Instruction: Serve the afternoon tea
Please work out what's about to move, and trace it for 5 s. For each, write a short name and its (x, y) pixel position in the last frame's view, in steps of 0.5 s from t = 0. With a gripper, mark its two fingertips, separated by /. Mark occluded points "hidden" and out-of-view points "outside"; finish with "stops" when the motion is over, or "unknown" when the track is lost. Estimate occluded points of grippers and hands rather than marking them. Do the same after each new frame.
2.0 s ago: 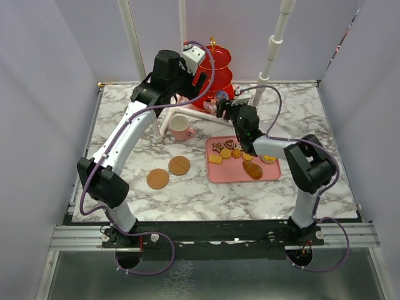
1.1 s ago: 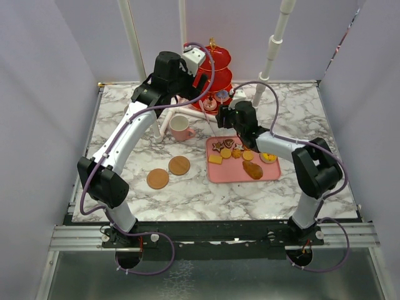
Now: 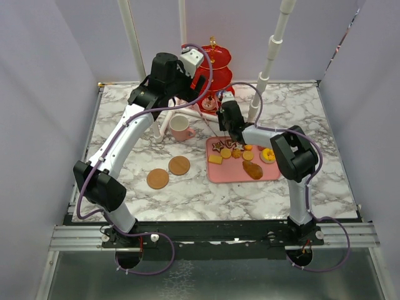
pink-tipped tongs: (211, 122) (219, 127) (222, 146) (221, 147) (218, 138) (219, 118) (224, 102) stops
robot's left gripper: (180, 79)/(199, 91) (180, 87)/(197, 103) (186, 120)/(189, 141) (192, 144)/(192, 148) (198, 152)/(198, 153) (205, 146)/(205, 147) (209, 134)/(209, 134) (209, 132)/(209, 132) stops
robot's right gripper: (222, 121)/(222, 121) (226, 119)/(226, 119) (223, 140)/(223, 140) (218, 140)/(218, 139) (211, 132)/(225, 117) (228, 125)/(233, 97) (221, 146)/(223, 126) (214, 118)/(218, 102) (213, 115)/(211, 100) (213, 113)/(211, 100) (213, 114)/(210, 106)

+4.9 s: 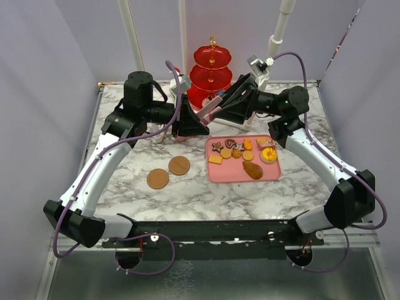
pink-tipped tongs: (226, 99) (225, 99) (244, 114) (263, 129) (273, 139) (276, 142) (276, 144) (273, 141) (260, 125) (242, 110) (225, 100)
yellow pastry: (269, 156) (269, 156) (269, 156) (269, 156) (269, 156) (269, 156) (269, 155) (262, 151) (244, 133) (228, 118) (213, 108)
robot's left gripper: (209, 130)/(209, 131) (204, 115)/(209, 129) (186, 100)/(203, 116) (176, 98)/(196, 113) (175, 102)/(195, 114) (175, 101)/(195, 114) (175, 100)/(195, 112) (185, 83)/(205, 93) (185, 80)/(206, 89) (182, 81)/(203, 89) (187, 68)/(208, 77)
robot's right gripper: (213, 115)/(210, 106) (213, 111)/(212, 103) (234, 117)/(242, 112) (263, 136)/(274, 137) (270, 143)/(284, 146) (269, 144)/(284, 147) (268, 145)/(282, 148) (267, 145)/(278, 147) (253, 125)/(263, 126) (222, 103)/(231, 102) (217, 101)/(226, 100)

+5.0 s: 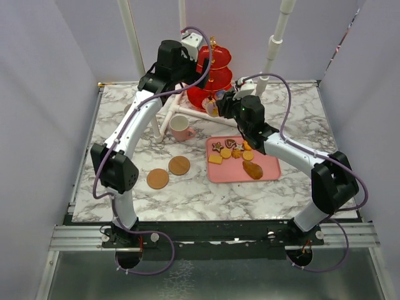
red three-tier cake stand: (211, 80) (211, 80) (211, 80) (212, 80) (213, 81) (215, 81) (220, 82) (220, 79) (211, 71) (205, 82) (202, 110)
pink-tipped tongs: (225, 100) (230, 105) (231, 104) (231, 105) (232, 106) (235, 107) (238, 106) (242, 105) (248, 105) (262, 111) (278, 121)
yellow pastry: (213, 108) (217, 113) (217, 112) (218, 114) (219, 116) (221, 118) (224, 116) (226, 114) (230, 113) (240, 117) (255, 123)
pink iced donut: (209, 104) (209, 104) (209, 104) (208, 104) (208, 104) (208, 103) (212, 105) (212, 104) (202, 98) (199, 111) (193, 137)
blue iced donut: (221, 96) (221, 96) (221, 96) (221, 96) (221, 97) (222, 97) (227, 98) (227, 96) (218, 90) (216, 103) (213, 132)
robot's left gripper: (188, 67)/(208, 77) (197, 54)/(215, 63) (200, 52)/(215, 60) (203, 54)/(216, 62) (207, 51)/(218, 58) (217, 51)/(221, 53) (222, 52)/(222, 52) (220, 47)/(221, 47) (212, 35)/(212, 35) (206, 38)/(206, 38) (205, 73)/(205, 73)
robot's right gripper: (217, 101)/(226, 100) (223, 106)/(231, 105) (224, 105)/(233, 104) (224, 108)/(233, 107) (225, 107)/(233, 107) (227, 110)/(236, 110) (231, 109)/(240, 109) (235, 107)/(244, 107) (238, 107)/(247, 106) (251, 112)/(260, 111) (272, 121)/(282, 119)

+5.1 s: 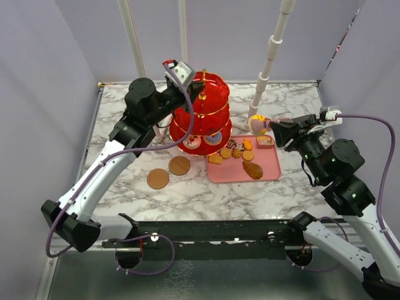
red three-tier cake stand: (201, 116) (198, 148) (196, 176) (195, 183) (194, 189) (194, 193) stops
pink-tipped tongs: (281, 122) (275, 127) (265, 133) (248, 148) (241, 159) (239, 164) (237, 170) (237, 171) (236, 170) (236, 171) (235, 173)
yellow pastry: (258, 124) (254, 131) (247, 141) (231, 158) (225, 171) (222, 181) (220, 191) (219, 194) (219, 194) (218, 194) (216, 194)
pink iced donut: (192, 142) (185, 169) (179, 192) (178, 198) (177, 206) (178, 211) (179, 211) (179, 211) (179, 212) (180, 213) (182, 214)
blue iced donut: (212, 137) (205, 171) (199, 200) (198, 208) (198, 213) (201, 215) (202, 215) (202, 215) (202, 215) (203, 214) (205, 212)
robot's left gripper: (205, 84)/(205, 84) (205, 125)/(205, 125) (203, 154)/(203, 155) (201, 163)/(201, 163) (197, 167)/(198, 170) (195, 159)/(197, 174) (193, 153)/(196, 178) (191, 139)/(197, 169) (182, 101)/(200, 122) (182, 100)/(199, 120) (186, 114)/(199, 136)
robot's right gripper: (272, 122)/(282, 120) (266, 126)/(277, 125) (258, 135)/(267, 133) (238, 151)/(245, 147) (231, 161)/(237, 158) (229, 169)/(235, 165) (225, 178)/(231, 174) (224, 180)/(232, 175) (225, 178)/(233, 173) (224, 181)/(233, 175) (223, 182)/(232, 172)

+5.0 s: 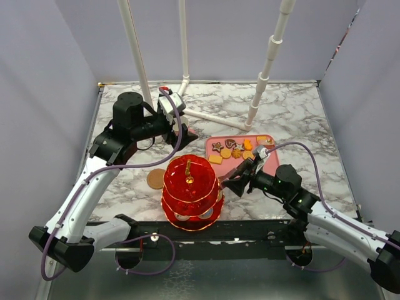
pink-tipped tongs: (235, 173) (234, 170) (244, 158) (250, 151) (252, 145) (252, 143) (252, 142) (252, 142) (253, 141) (254, 141) (256, 143)
robot's left gripper: (186, 114)/(198, 136) (184, 113)/(198, 132) (181, 97)/(197, 112) (186, 98)/(197, 110) (183, 110)/(189, 117) (179, 111)/(183, 116) (179, 110)/(182, 115) (178, 107)/(184, 116) (178, 116)/(181, 124) (180, 123)/(180, 123) (179, 123)/(179, 123)
robot's right gripper: (223, 182)/(232, 172) (228, 178)/(236, 168) (237, 167)/(245, 161) (248, 151)/(258, 147) (247, 148)/(258, 145) (245, 148)/(256, 145) (246, 147)/(257, 144) stops

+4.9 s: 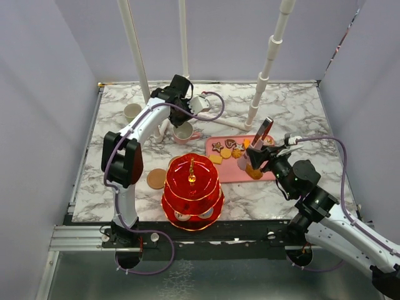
pink-tipped tongs: (256, 143) (258, 144) (259, 143) (256, 143) (254, 143) (248, 142) (248, 141) (248, 141) (248, 139) stops
pink mug: (184, 133) (174, 135) (148, 143) (130, 148) (128, 149) (126, 150) (126, 150) (126, 150) hidden hidden (126, 150)
robot's left gripper: (180, 124)/(181, 124) (169, 126)/(169, 126) (143, 134)/(144, 134) (119, 140)/(119, 140) (123, 140)/(123, 141) (111, 131)/(125, 143) (116, 117)/(131, 136) (156, 138)/(166, 160) (181, 148)/(185, 174) (189, 153)/(193, 178) (198, 164)/(199, 173)
robot's right gripper: (248, 148)/(260, 145) (250, 148)/(261, 145) (250, 148)/(261, 145) (247, 147)/(258, 144) (245, 147)/(256, 144) (241, 146)/(252, 143) (242, 145)/(252, 141) (241, 145)/(252, 142) (242, 143)/(253, 141) stops

